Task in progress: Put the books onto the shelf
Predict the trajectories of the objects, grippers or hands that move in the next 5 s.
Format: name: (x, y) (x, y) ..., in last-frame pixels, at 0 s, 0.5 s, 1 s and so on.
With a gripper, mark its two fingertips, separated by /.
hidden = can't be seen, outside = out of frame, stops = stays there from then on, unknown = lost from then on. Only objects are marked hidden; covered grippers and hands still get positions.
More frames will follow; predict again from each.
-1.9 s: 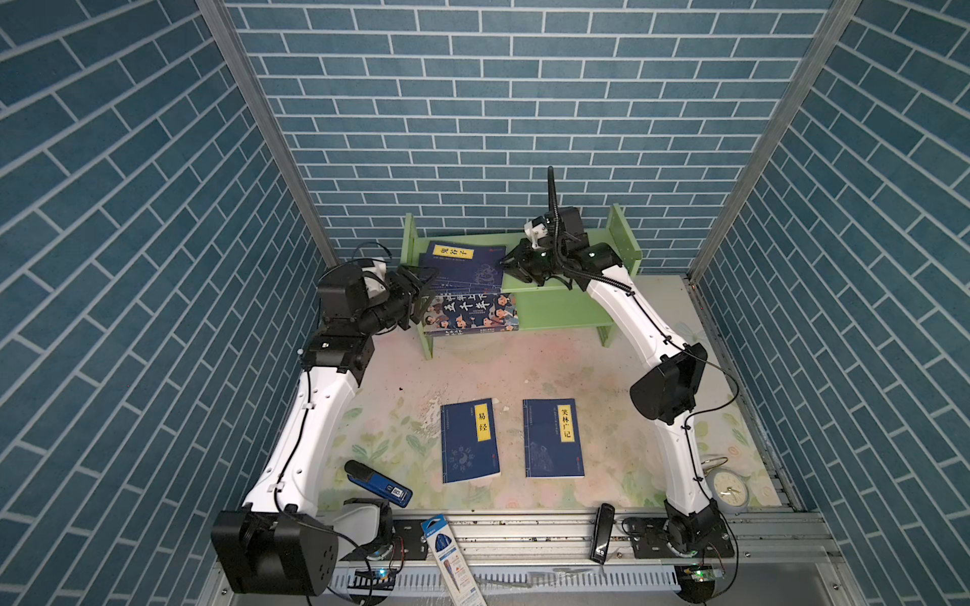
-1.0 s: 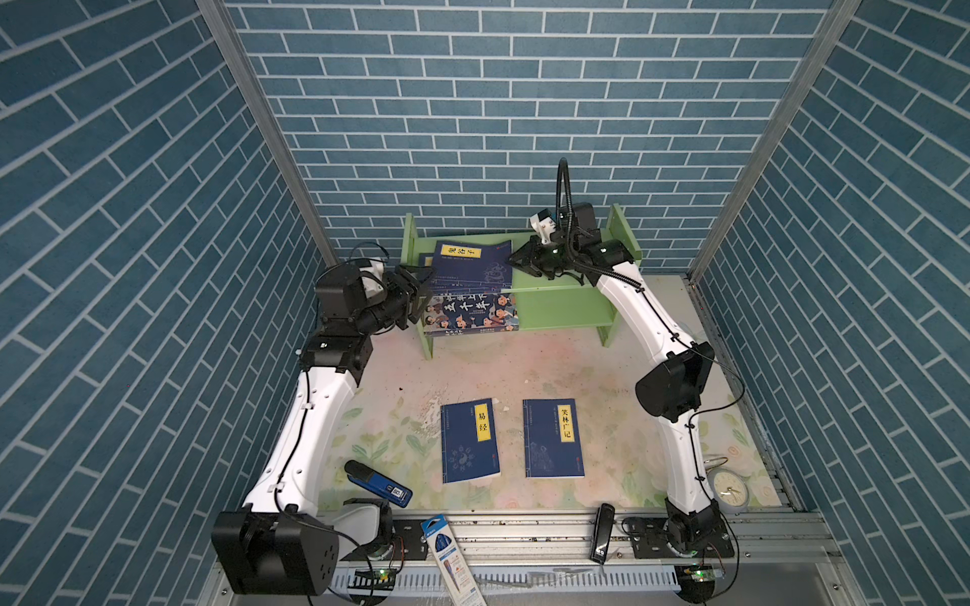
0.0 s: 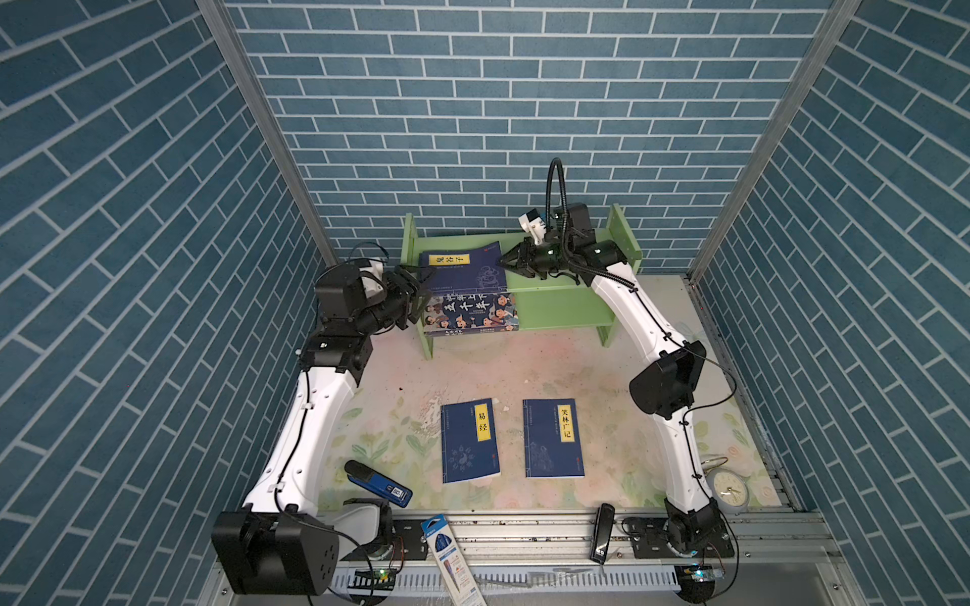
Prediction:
robot's left gripper: (431, 290)/(435, 269) (431, 290)/(435, 269) (425, 289)/(428, 267) (425, 290)/(428, 268) (420, 313)/(430, 287) (425, 415)/(446, 392) (429, 441)/(456, 425) (435, 450)/(461, 437) (451, 444)/(471, 430) (456, 432)/(472, 417) (454, 432)/(472, 415)
robot's right gripper: (495, 263)/(497, 265) (493, 262)/(495, 264) (490, 262)/(492, 263) (484, 252)/(499, 262) (522, 230)/(548, 243) (533, 338)/(563, 336) (495, 423)/(529, 420) (484, 432)/(510, 437) stops

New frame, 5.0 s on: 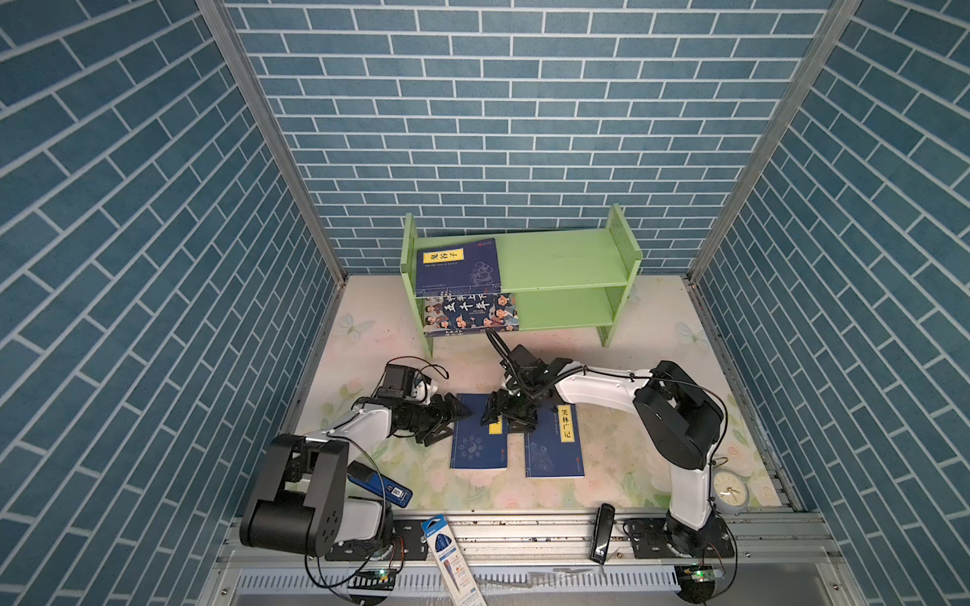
blue book with two-character yellow label: (480, 432) (477, 433) (477, 433) (474, 431) (474, 429) (477, 418) (487, 364) (490, 293) (463, 241) (457, 244) (466, 246)
robot's left gripper: (455, 431)/(472, 414) (441, 441)/(465, 427) (450, 440)/(473, 428) (464, 433)/(479, 421) (470, 429)/(471, 427) (471, 416)/(473, 414) (486, 382)/(488, 382) (484, 290)/(486, 290) (455, 244)/(456, 242) (449, 249)/(450, 246) (444, 258)/(448, 246)
robot's right gripper: (482, 425)/(506, 433) (479, 427)/(504, 434) (478, 431)/(502, 437) (475, 432)/(499, 440) (476, 429)/(500, 438) (502, 394)/(527, 403) (532, 357)/(560, 365) (559, 323)/(580, 331) (486, 296)/(504, 305) (462, 269)/(473, 278) (470, 265)/(471, 267)

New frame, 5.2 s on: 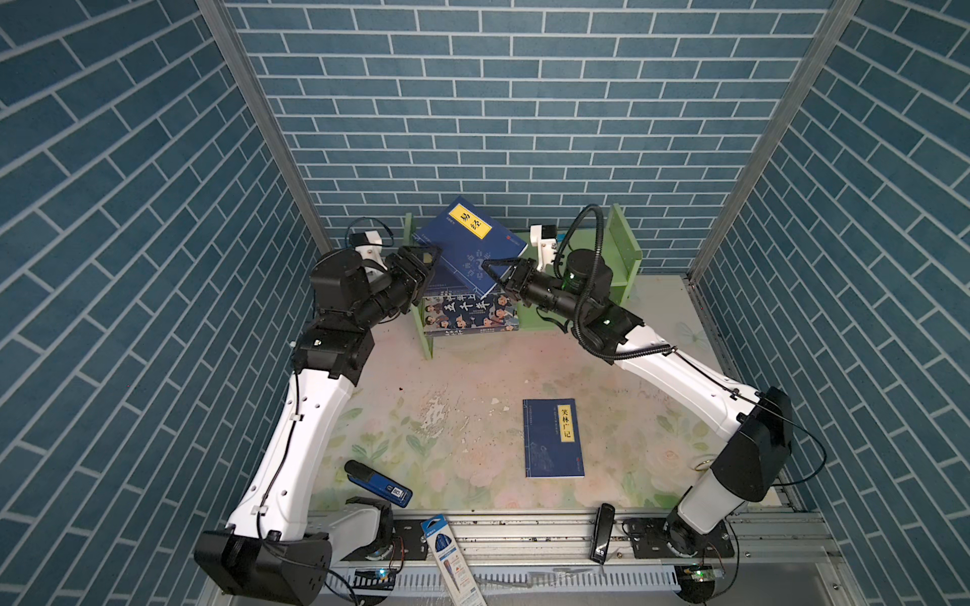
blue book with two-character yellow label: (470, 247) (487, 241) (479, 265) (479, 265) (480, 266) (480, 266) (476, 265) (468, 266) (461, 268) stops
robot's right gripper: (485, 263)/(486, 265) (507, 256)/(509, 257) (505, 268)/(507, 270) (503, 270)/(507, 274) (506, 262)/(515, 269) (517, 258)/(524, 263) (515, 251)/(517, 253) (505, 250)/(508, 252) (492, 252)/(495, 254) (494, 249)/(497, 251) (495, 244)/(497, 246)

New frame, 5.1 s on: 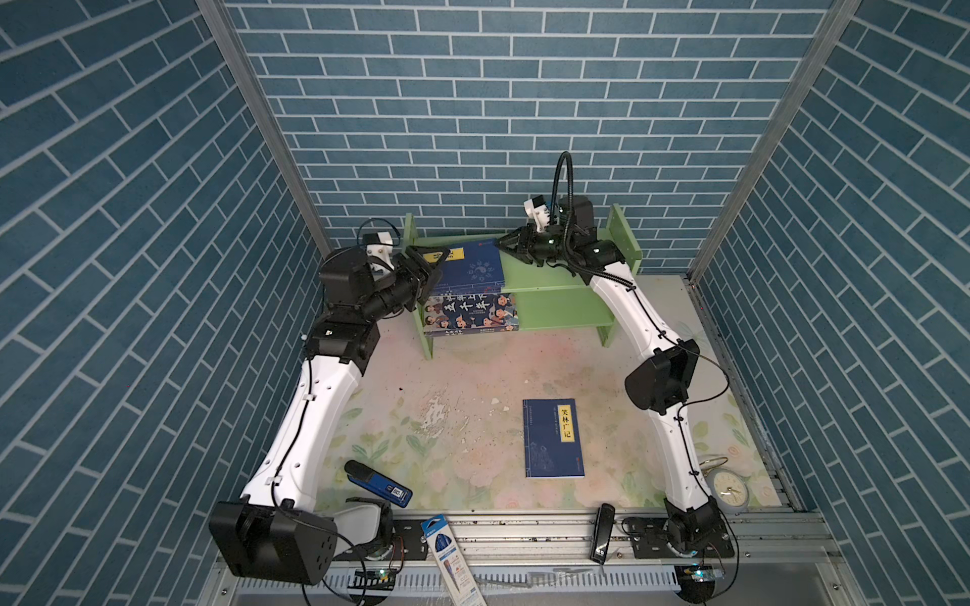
robot's left gripper: (441, 270)/(448, 250) (441, 275)/(454, 261) (450, 281)/(462, 270) (455, 284)/(467, 275) (457, 294)/(470, 286) (444, 294)/(457, 285) (437, 292)/(451, 282) (434, 291)/(448, 281) (433, 290)/(446, 281) (410, 283)/(422, 272) (407, 286)/(418, 275)
robot's right gripper: (494, 243)/(497, 246) (503, 243)/(509, 248) (501, 257)/(508, 261) (497, 268)/(505, 271) (497, 268)/(502, 270) (495, 266)/(500, 268) (494, 265)/(498, 267) (491, 269)/(496, 271) (492, 265)/(499, 268) stops

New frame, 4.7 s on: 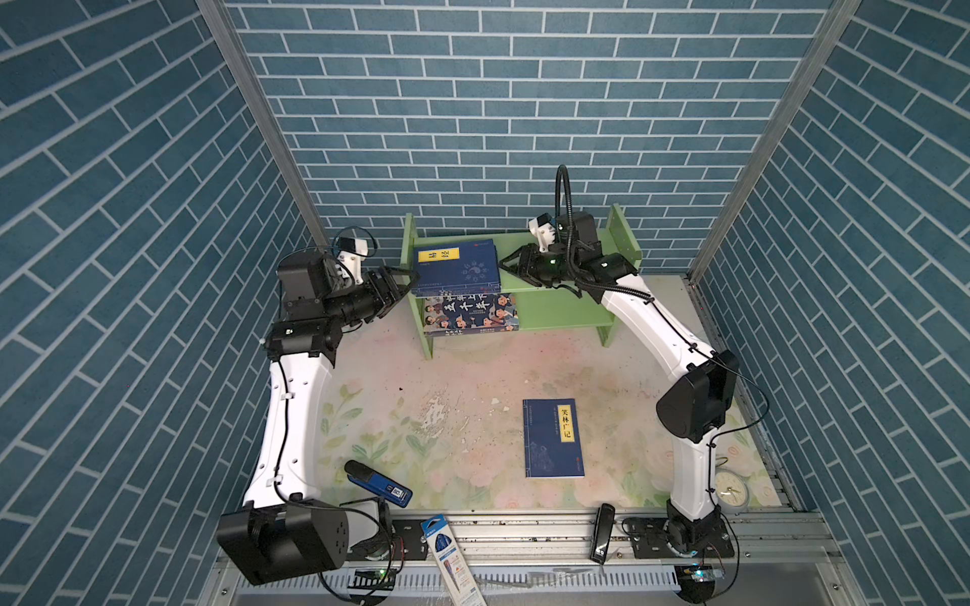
blue book with four-character yellow label: (553, 438) (553, 438) (553, 438) (553, 438) (553, 438) (553, 438) (553, 438) (553, 438) (549, 437) (539, 435) (529, 434)
robot's left gripper: (407, 286)/(419, 275) (407, 287)/(419, 275) (407, 286)/(418, 274) (406, 284)/(417, 271) (411, 282)/(422, 271) (464, 376)/(485, 375) (487, 412)/(514, 415) (504, 428)/(530, 426) (509, 432)/(534, 428) (509, 428)/(534, 422) (499, 431)/(525, 423)
robot's right gripper: (499, 264)/(508, 269) (498, 268)/(502, 271) (498, 270)/(498, 271) (496, 270)/(496, 271) (518, 262)/(524, 265) (574, 368)/(588, 373) (565, 413)/(586, 424) (564, 420)/(585, 432) (549, 425)/(570, 436) (541, 425)/(561, 436) (535, 426)/(555, 435)

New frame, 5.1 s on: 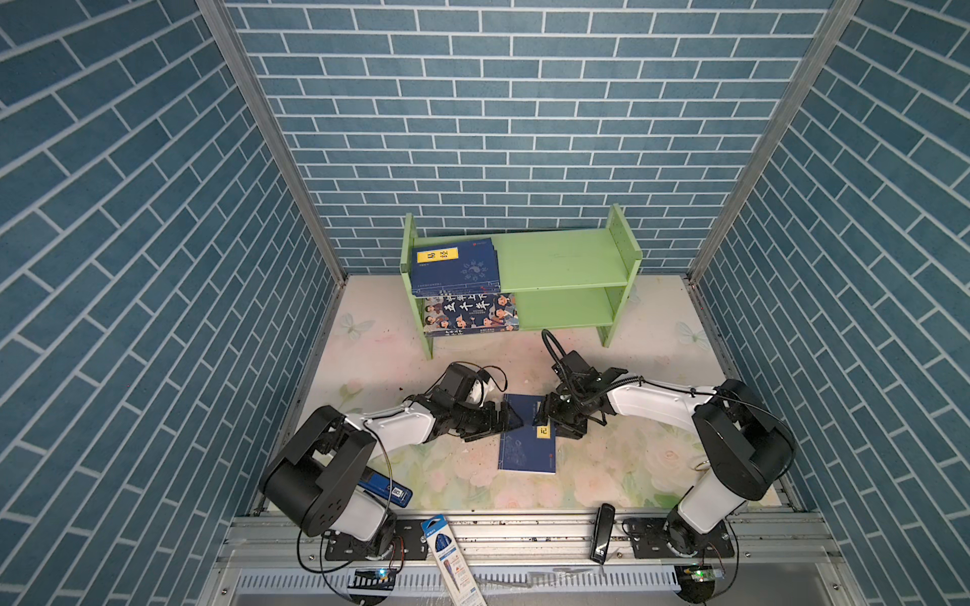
blue book with four-character yellow label: (527, 433) (523, 432) (519, 431) (518, 428) (520, 423) (528, 406) (546, 338) (504, 247) (457, 212) (450, 214) (447, 217)
robot's left gripper: (495, 432)/(522, 425) (498, 427)/(525, 421) (499, 428)/(523, 420) (501, 432)/(521, 422) (504, 426)/(506, 424) (516, 411)/(518, 411) (536, 335)/(538, 337) (482, 245)/(484, 245) (442, 223)/(443, 221) (436, 222)/(437, 220) (435, 228)/(436, 225)
robot's right gripper: (534, 426)/(555, 435) (530, 425)/(551, 434) (527, 424)/(547, 434) (521, 421)/(541, 430) (522, 419)/(541, 429) (556, 385)/(576, 396) (621, 318)/(637, 329) (569, 285)/(581, 292) (502, 262)/(509, 272) (488, 242)/(490, 253) (481, 228)/(480, 238)

